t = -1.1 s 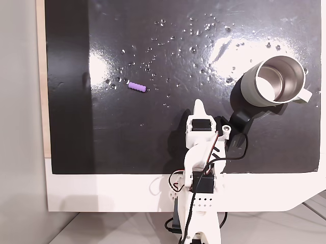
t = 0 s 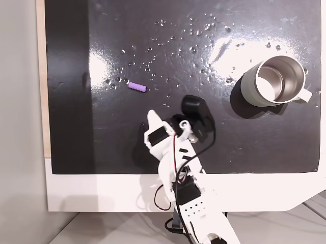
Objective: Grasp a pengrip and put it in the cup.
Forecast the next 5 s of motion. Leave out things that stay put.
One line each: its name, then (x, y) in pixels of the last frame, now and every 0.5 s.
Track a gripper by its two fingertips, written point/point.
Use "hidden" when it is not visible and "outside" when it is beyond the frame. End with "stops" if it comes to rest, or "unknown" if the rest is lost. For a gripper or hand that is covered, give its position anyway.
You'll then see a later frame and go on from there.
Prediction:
gripper: (155, 113)/(155, 113) (120, 116)/(120, 116) (111, 113)/(111, 113) (106, 116)/(106, 116) (122, 92)/(122, 92) (125, 88)/(127, 81) (136, 90)/(144, 70) (141, 89)/(146, 77) (141, 91)/(141, 91) (164, 87)/(164, 87) (214, 91)/(214, 90)

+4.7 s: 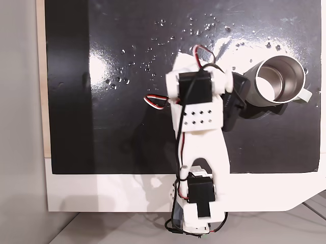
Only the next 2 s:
gripper: (183, 84)/(184, 84) (238, 96)/(239, 95) (269, 85)/(269, 85) (279, 87)/(279, 87) (283, 89)/(314, 46)

